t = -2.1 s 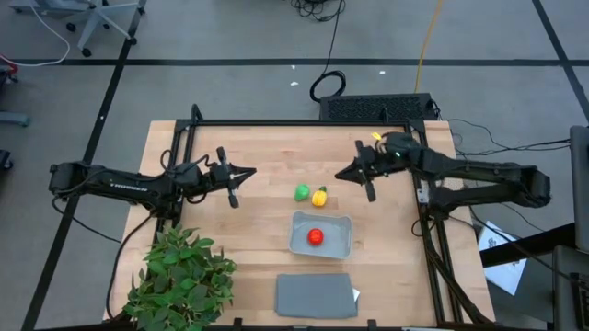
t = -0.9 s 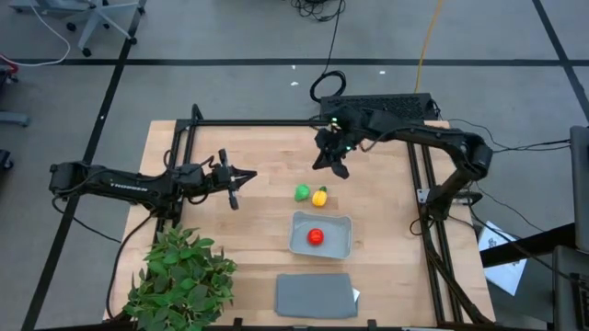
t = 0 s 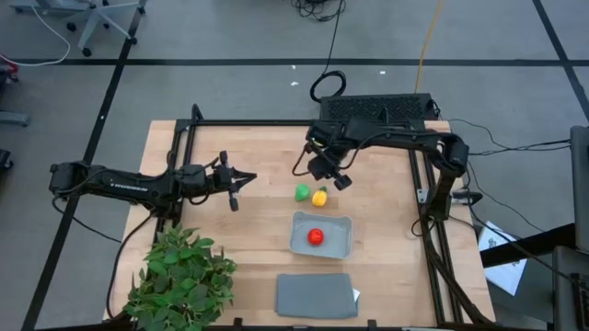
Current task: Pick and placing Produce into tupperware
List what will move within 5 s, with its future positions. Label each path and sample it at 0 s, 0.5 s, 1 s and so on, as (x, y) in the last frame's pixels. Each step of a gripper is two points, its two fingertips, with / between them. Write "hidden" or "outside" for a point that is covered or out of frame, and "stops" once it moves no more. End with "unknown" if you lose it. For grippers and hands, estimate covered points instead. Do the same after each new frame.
robot's right gripper: (317, 180)/(317, 180) (325, 195)/(318, 190) (325, 198)/(311, 187) (327, 203)/(314, 193) (326, 206)/(312, 195) (325, 207)/(313, 196) (323, 206)/(315, 199) (322, 201)/(314, 192) (321, 192)/(314, 182) (325, 192)/(318, 181) (332, 209)/(324, 199)

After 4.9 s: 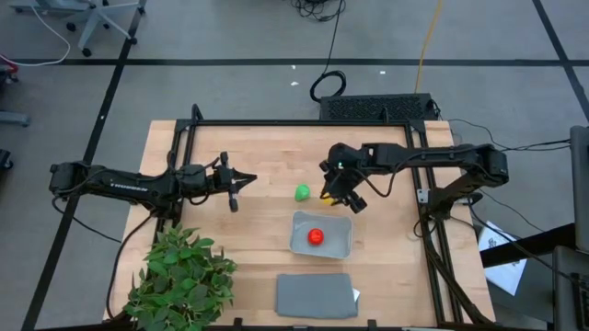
yellow toy pepper: (329, 196) (329, 214) (330, 228) stops
red toy tomato: (315, 236) (315, 236) (316, 236) (317, 236) (314, 236) (314, 239) (322, 246) stops
robot's right gripper: (331, 204)/(323, 194) (332, 226)/(324, 216) (334, 234)/(325, 225) (333, 232)/(324, 223) (334, 240)/(324, 232) (335, 242)/(325, 234) (334, 239)/(325, 231) (335, 241)/(323, 229) (338, 236)/(326, 223) (332, 230)/(323, 219) (327, 221)/(327, 221)

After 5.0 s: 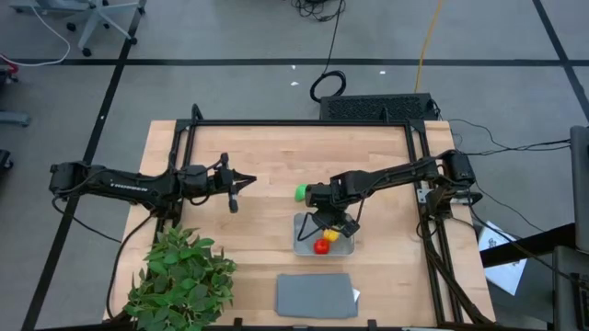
robot's left gripper: (257, 178)/(257, 179) (257, 178)/(257, 179) (257, 178)/(257, 180) (257, 178)/(257, 180) (257, 178)/(257, 179) (257, 178)/(257, 179) (257, 178)/(257, 179) (258, 182)/(258, 184) (260, 174)/(261, 175) (270, 172)/(271, 174) (291, 167)/(291, 168)
robot's right gripper: (327, 221)/(327, 221) (325, 211)/(325, 211) (312, 192)/(312, 192) (329, 168)/(329, 168) (345, 177)/(345, 177) (354, 188)/(354, 188) (360, 190)/(360, 190) stops

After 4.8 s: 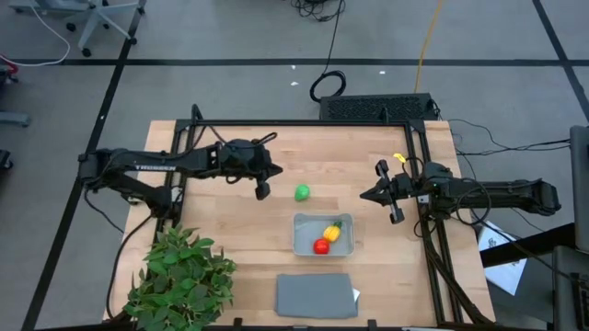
robot's left gripper: (282, 169)/(282, 171) (302, 162)/(302, 164) (305, 165)/(305, 167) (303, 168)/(303, 170) (306, 170)/(305, 171) (311, 178)/(311, 179) (309, 182)/(310, 184) (304, 178)/(308, 193) (303, 177)/(304, 199) (303, 177)/(308, 197) (299, 174)/(308, 193)

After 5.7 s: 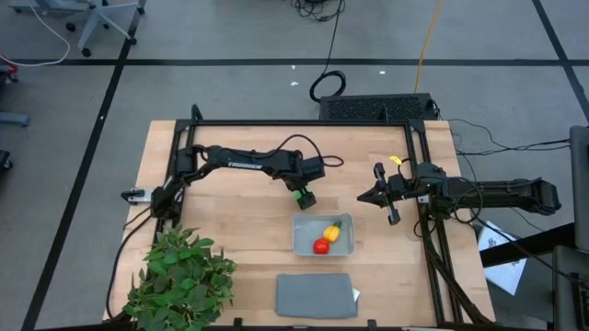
green toy lime: (300, 193) (300, 194) (300, 193) (301, 193) (303, 190) (305, 184) (308, 178) (310, 179) (316, 195) (318, 215) (319, 225)
robot's left gripper: (298, 180)/(308, 198) (300, 184)/(309, 202) (301, 187)/(308, 201) (303, 188)/(307, 199) (302, 188)/(307, 199) (302, 178)/(306, 190) (307, 171)/(312, 184) (308, 172)/(312, 185) (317, 188)/(318, 202) (321, 209)/(319, 224) (322, 217)/(315, 232)

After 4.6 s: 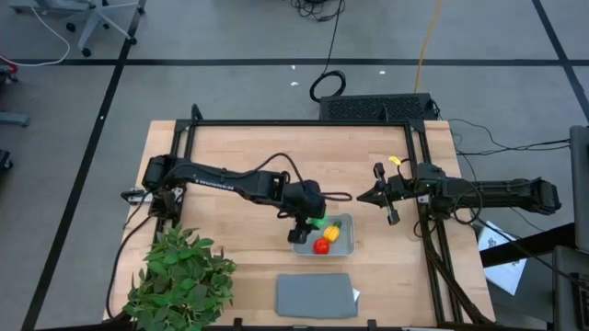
green toy lime: (318, 221) (319, 226) (324, 229) (320, 231) (318, 231) (316, 232) (313, 233) stops
robot's left gripper: (322, 212)/(319, 228) (324, 221)/(317, 235) (332, 226)/(324, 239) (325, 224)/(317, 236) (323, 227)/(313, 238) (318, 229)/(308, 240) (320, 229)/(310, 239) (318, 227)/(307, 239) (325, 222)/(317, 232) (323, 213)/(323, 214) (323, 202)/(323, 202)

